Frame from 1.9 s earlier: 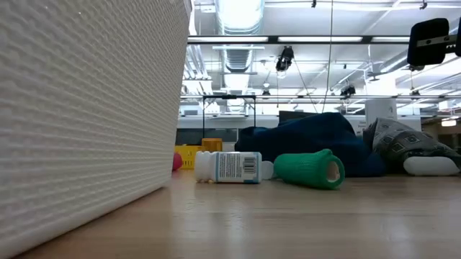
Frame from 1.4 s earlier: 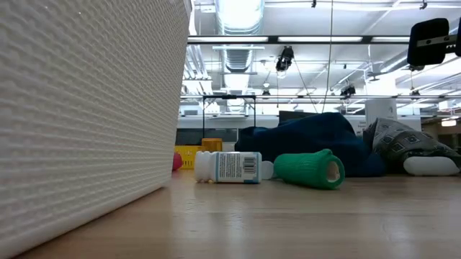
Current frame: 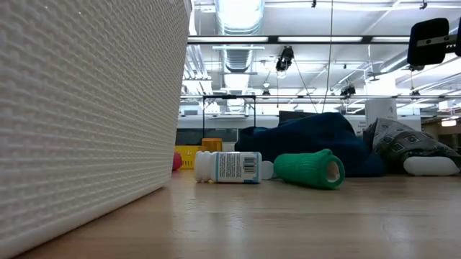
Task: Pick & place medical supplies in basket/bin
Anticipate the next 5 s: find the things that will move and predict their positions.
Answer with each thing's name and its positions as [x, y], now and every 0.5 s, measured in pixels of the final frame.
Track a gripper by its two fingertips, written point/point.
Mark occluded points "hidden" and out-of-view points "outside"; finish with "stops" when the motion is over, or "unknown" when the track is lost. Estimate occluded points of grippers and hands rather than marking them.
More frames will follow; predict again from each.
robot's right gripper: outside outside outside outside outside [393, 5]/[393, 5] [400, 62]/[400, 62] [407, 98]/[407, 98] [407, 120]/[407, 120] [413, 136]/[413, 136] [426, 151]/[425, 150]

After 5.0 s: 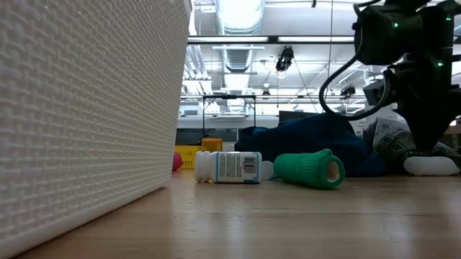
white gauze roll: [431, 166] [431, 166] [431, 166] [431, 166] [431, 166] [431, 166] [431, 166] [431, 166] [431, 166] [431, 166] [422, 165]
robot's right gripper: [426, 151]/[425, 150] [429, 148]/[416, 143] [440, 150]/[418, 144] [439, 159]/[417, 151] [442, 174]/[422, 163] [432, 175]/[414, 164] [422, 179]/[407, 170] [426, 180]/[411, 172] [423, 178]/[414, 173] [419, 178]/[416, 176] [408, 175]/[405, 174]

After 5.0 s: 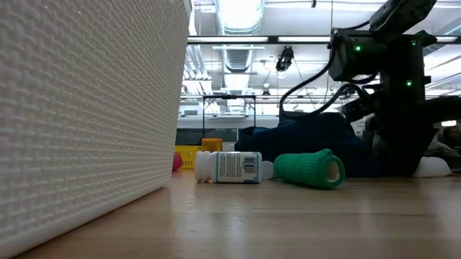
white gauze roll: [422, 165] [407, 161] [388, 150] [351, 106] [302, 45] [259, 12] [220, 6] [198, 22] [193, 34] hidden hidden
robot's right gripper: [408, 175]/[405, 174] [388, 165]/[385, 165] [382, 157]/[378, 158] [336, 115]/[333, 117] [291, 27]/[287, 32] outside outside [187, 9]/[186, 13] [181, 29]/[181, 32] [156, 48]/[156, 50] [148, 67]/[148, 70]

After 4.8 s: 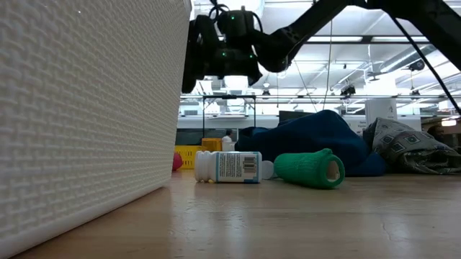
robot's right gripper: [148, 57]/[147, 60] [148, 77]/[148, 79] [144, 97]/[145, 99] [144, 94]/[144, 100] [143, 83]/[143, 93] [152, 57]/[152, 66] [180, 48]/[179, 57] [211, 37]/[210, 46] [238, 42]/[241, 54] [268, 39]/[269, 56] [306, 68]/[301, 83]

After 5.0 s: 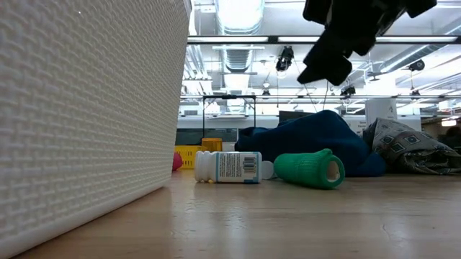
green bandage roll: [310, 169] [310, 169] [310, 169] [310, 169] [309, 169] [308, 169] [306, 170] [305, 170] [299, 157] [284, 124] [269, 60]
robot's right gripper: [306, 68]/[301, 83] [313, 85]/[293, 79] [321, 107]/[296, 92] [325, 137]/[298, 120] [321, 141]/[294, 124] [334, 144]/[305, 129] [321, 167]/[292, 151] [323, 178]/[293, 163] [317, 175]/[299, 166] [295, 145]/[281, 135] [266, 52]/[260, 50]

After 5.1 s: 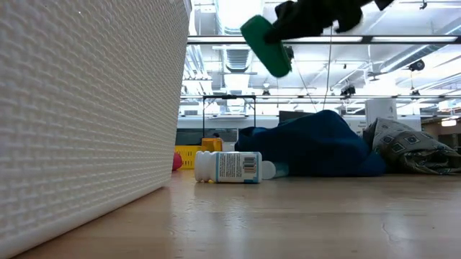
green bandage roll: [266, 46] [242, 26] [210, 39] [188, 58] hidden hidden hidden hidden hidden hidden hidden
robot's right gripper: [264, 42]/[260, 43] [240, 15]/[238, 20] [206, 30]/[208, 35] [174, 50]/[177, 55] [142, 75]/[145, 80] [139, 98]/[143, 102] [140, 100]/[145, 104] [143, 106]/[149, 112] [145, 89]/[150, 96] [159, 59]/[162, 67] [200, 56]/[202, 62]

